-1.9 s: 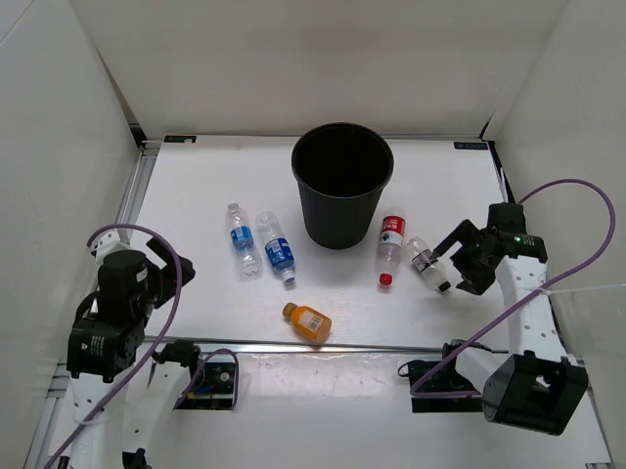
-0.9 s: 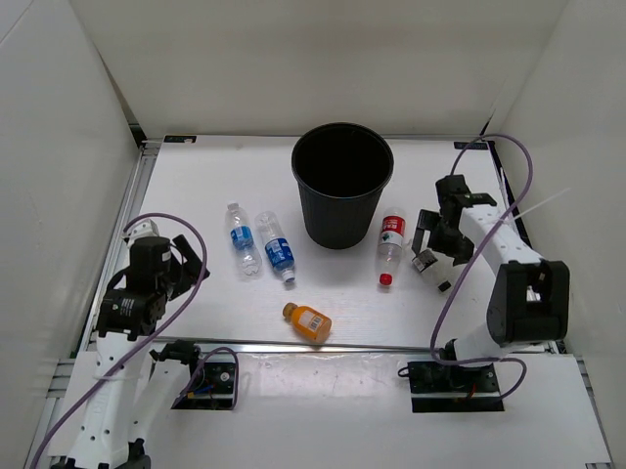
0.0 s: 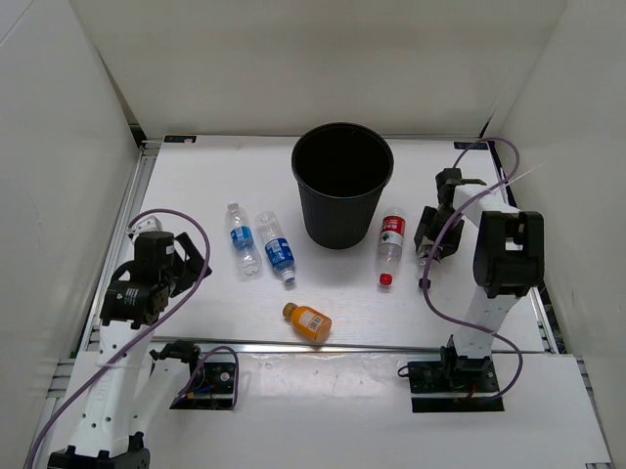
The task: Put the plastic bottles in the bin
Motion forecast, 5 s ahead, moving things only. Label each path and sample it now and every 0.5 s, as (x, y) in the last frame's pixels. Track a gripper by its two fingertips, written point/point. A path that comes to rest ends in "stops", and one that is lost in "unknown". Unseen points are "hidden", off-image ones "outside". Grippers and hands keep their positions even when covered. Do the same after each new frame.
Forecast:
small clear bottle with black label: (427, 255) (452, 206) (387, 160) (347, 163) (340, 191) hidden hidden hidden hidden hidden hidden
clear bottle with light blue label: (243, 239) (243, 239) (243, 239) (243, 239) (243, 239) (243, 239) (242, 241) (226, 188) (281, 118) (338, 144) (340, 192)
robot's left gripper: (172, 284)/(204, 266) (175, 282)/(207, 265) (173, 278)/(205, 260) (167, 266)/(200, 249) (186, 248)/(215, 230) (216, 246)/(242, 233) (228, 241)/(252, 230) (221, 214)/(237, 204) (251, 46)/(269, 36) (332, 117)/(359, 113) (242, 142)/(279, 136)
robot's right gripper: (418, 251)/(439, 258) (442, 204)/(464, 215) (408, 96)/(426, 111) (336, 117)/(362, 131) (375, 102)/(409, 115) (384, 125)/(417, 137) (391, 132)/(425, 145) (394, 132)/(429, 145) (414, 145)/(448, 163) (440, 179)/(470, 202) (416, 221)/(442, 245)

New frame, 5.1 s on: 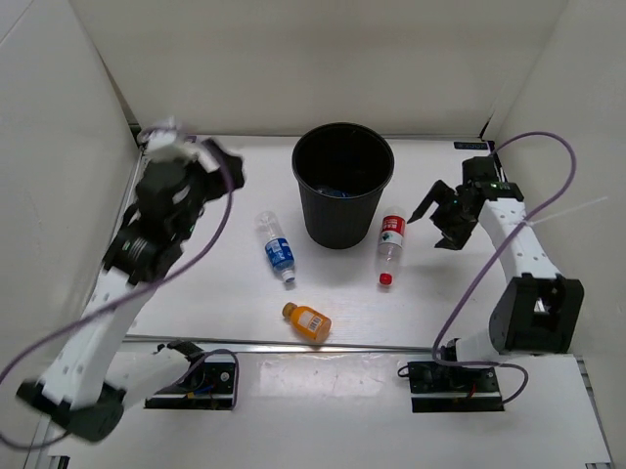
clear bottle with red label and cap: (390, 246) (390, 246) (393, 247) (439, 186) (415, 106) (342, 177) (329, 191) stops
clear bottle with dark blue label: (276, 247) (276, 247) (276, 247) (276, 247) (276, 247) (276, 247) (276, 247) (276, 247) (275, 249) (252, 238) (266, 102)
robot's left gripper: (206, 168)/(242, 158) (186, 236)/(220, 220) (168, 256)/(201, 236) (165, 260)/(198, 239) (176, 259)/(210, 242) (184, 264)/(217, 248) (234, 242)/(263, 233) (257, 234)/(281, 224) (266, 248)/(285, 238) (249, 246)/(261, 239) (246, 70)/(261, 67)
robot's right gripper: (410, 222)/(436, 244) (387, 225)/(412, 241) (386, 235)/(402, 246) (425, 190)/(441, 202) (426, 71)/(442, 84) (351, 110)/(382, 123) (393, 105)/(429, 116) (395, 119)/(430, 130) (397, 119)/(433, 130) (394, 123)/(430, 135) (394, 132)/(429, 145)

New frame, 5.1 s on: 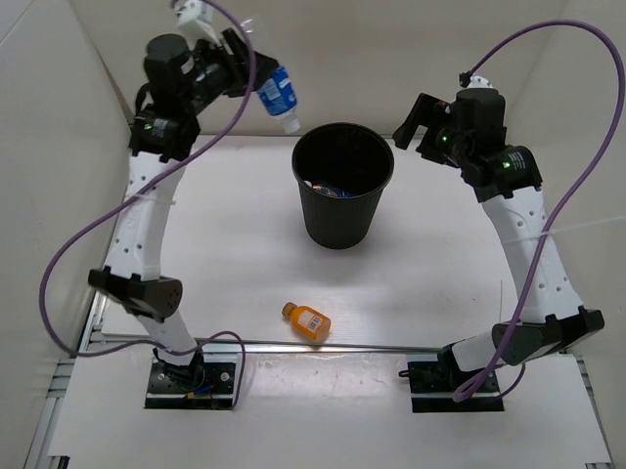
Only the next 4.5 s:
clear bottle with dark blue label: (270, 75) (331, 143) (362, 175) stops
orange juice bottle: (308, 321) (308, 321) (308, 321) (308, 321) (308, 321) (308, 318) (328, 267) (375, 138) (342, 164) (332, 178)
robot's left gripper: (260, 66)/(276, 63) (328, 126)/(348, 126) (263, 135)/(298, 135) (181, 246)/(213, 228) (164, 262)/(196, 240) (150, 272)/(183, 249) (129, 271)/(161, 246) (130, 270)/(161, 243) (134, 271)/(165, 244) (143, 273)/(175, 248)
robot's right gripper: (397, 134)/(432, 146) (421, 136)/(461, 147) (347, 205)/(376, 187) (297, 307)/(312, 277) (296, 335)/(313, 309) (305, 338)/(322, 318) (296, 306)/(314, 289) (366, 128)/(397, 126) (330, 145)/(366, 138) (370, 140)/(407, 146)

